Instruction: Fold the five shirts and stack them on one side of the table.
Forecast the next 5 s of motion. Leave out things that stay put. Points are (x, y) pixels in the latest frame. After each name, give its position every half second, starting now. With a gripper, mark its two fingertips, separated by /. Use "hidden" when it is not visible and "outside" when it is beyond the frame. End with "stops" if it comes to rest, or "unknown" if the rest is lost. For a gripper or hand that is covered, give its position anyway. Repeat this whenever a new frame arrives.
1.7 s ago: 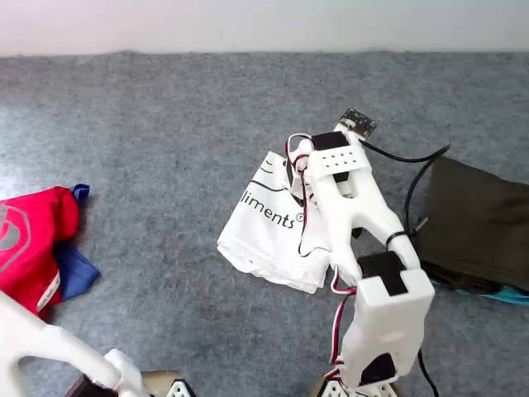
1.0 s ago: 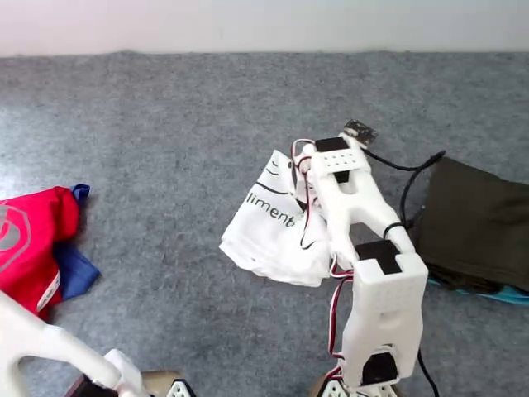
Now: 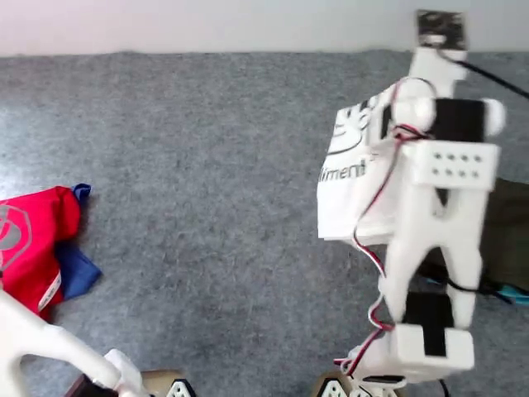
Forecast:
white printed shirt: (385, 163) (438, 193) (473, 216) (479, 224) stops
right gripper: (393, 122)/(402, 121) (455, 159)/(464, 158) (499, 186)/(507, 186) (505, 195)/(518, 196) (483, 199)/(503, 201) (446, 204)/(467, 206) (446, 208)/(467, 209) (445, 213)/(466, 213) (438, 197)/(458, 197) (475, 195)/(492, 196) outside

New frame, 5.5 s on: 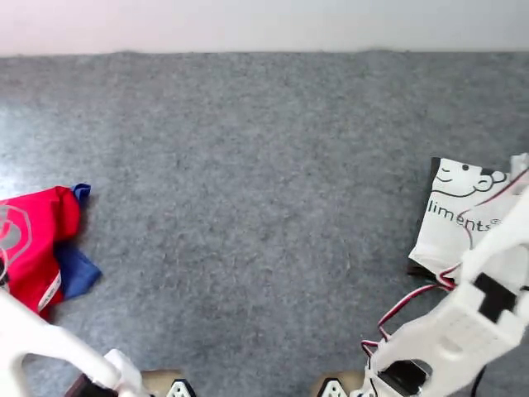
red printed shirt: (25, 255) (25, 255) (25, 255) (25, 255) (53, 242) (82, 228) (111, 215) (231, 209) (236, 208) stops
left gripper: outside (8, 280)/(40, 271) (21, 303)/(51, 301) (36, 303)/(45, 304) (84, 261)/(91, 263) (131, 219)/(138, 222) (179, 177)/(185, 180) (318, 163)/(324, 168) (246, 141)/(266, 152) (109, 180)/(136, 183) (117, 222)/(138, 220)
right gripper: (517, 203)/(527, 205) (463, 213)/(484, 215) (446, 245)/(468, 246) (444, 251)/(465, 253) (444, 251)/(465, 253) (444, 251)/(465, 253) (444, 251)/(465, 253) (444, 251)/(465, 253) (397, 232)/(417, 228) (312, 228)/(329, 217) (284, 223)/(298, 215)

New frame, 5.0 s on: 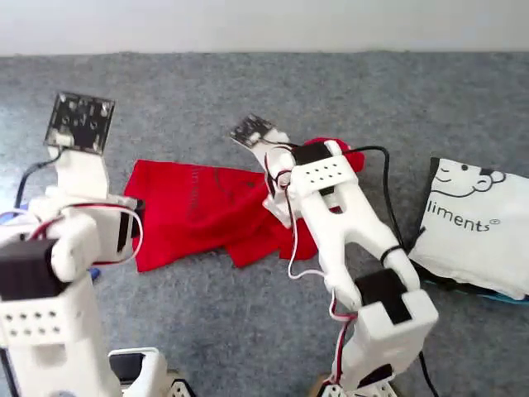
red printed shirt: (236, 208) (241, 208) (243, 208) (247, 209) (253, 210) stops
left gripper: (117, 222)/(138, 220) (124, 226)/(139, 224) (127, 225)/(139, 222) (127, 216)/(139, 211) (127, 210)/(139, 203) (84, 227)/(98, 223) (73, 233)/(88, 230) (74, 233)/(88, 230) (74, 233)/(88, 230) (93, 233)/(110, 233) (113, 232)/(133, 236)
right gripper: (284, 223)/(298, 215) (327, 235)/(339, 227) (334, 236)/(346, 228) (333, 235)/(345, 228) (361, 251)/(375, 244) (326, 280)/(345, 270) (316, 281)/(335, 272) (322, 279)/(336, 272) (327, 277)/(334, 272) (353, 261)/(360, 256) (379, 245)/(386, 240)

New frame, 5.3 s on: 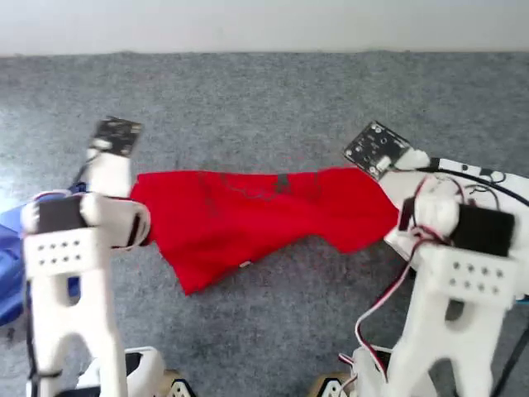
red printed shirt: (253, 215) (253, 216) (253, 216) (252, 216) (250, 211) (254, 192) (267, 174) (275, 184) (279, 203) (280, 216) (269, 202)
left gripper: (124, 232)/(146, 238) (148, 253)/(170, 261) (172, 275)/(193, 285) (184, 279)/(200, 286) (159, 228)/(166, 231) (91, 141)/(99, 145) (25, 87)/(33, 94) (10, 80)/(10, 88) (58, 114)/(62, 121) (102, 135)/(110, 140) (131, 100)/(138, 104)
right gripper: (395, 235)/(402, 230) (395, 236)/(402, 231) (395, 237)/(402, 232) (395, 238)/(402, 233) (400, 232)/(406, 227) (448, 159)/(457, 154) (517, 56)/(525, 52) (526, 36)/(527, 34) (508, 32)/(514, 30) (481, 32)/(491, 28) (417, 43)/(426, 38)

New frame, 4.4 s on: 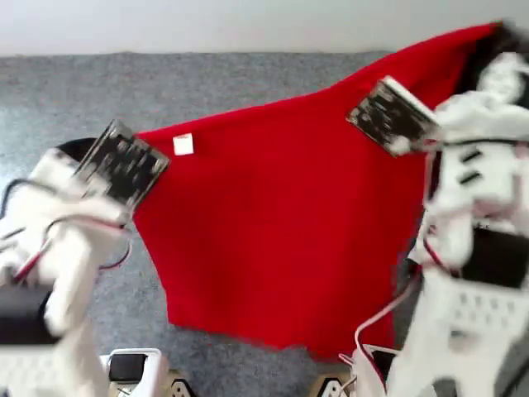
red printed shirt: (283, 218) (271, 205) (262, 173) (260, 172) (260, 201) (260, 214) (257, 219) (256, 222) stops
left gripper: (96, 142)/(104, 147) (125, 107)/(132, 112) (138, 61)/(145, 65) (142, 72)/(149, 77) (137, 129)/(143, 133) (135, 186)/(141, 188) (135, 208)/(141, 210) (132, 214)/(139, 216) (132, 218)/(141, 219) (119, 232)/(135, 238) (126, 230)/(142, 236)
right gripper: (494, 30)/(504, 26) (430, 41)/(439, 36) (390, 34)/(398, 28) (381, 43)/(389, 37) (366, 129)/(372, 123) (361, 207)/(367, 202) (349, 269)/(356, 264) (341, 301)/(348, 296) (335, 303)/(347, 296) (330, 283)/(349, 275) (340, 263)/(358, 253)

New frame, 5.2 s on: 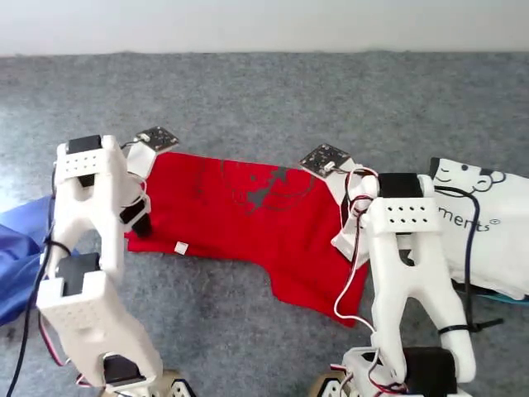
left gripper: (128, 230)/(145, 235) (136, 227)/(149, 230) (139, 225)/(147, 228) (137, 232)/(150, 236) (136, 213)/(153, 218) (140, 186)/(158, 191) (148, 175)/(164, 177) (146, 168)/(160, 167) (130, 160)/(145, 158) (141, 150)/(156, 149) (162, 162)/(178, 160)
right gripper: (344, 255)/(362, 245) (344, 252)/(362, 242) (344, 252)/(362, 242) (344, 252)/(362, 242) (349, 238)/(368, 230) (351, 215)/(369, 209) (343, 196)/(359, 191) (346, 184)/(360, 180) (362, 182)/(376, 178) (354, 173)/(370, 170) (335, 177)/(351, 174)

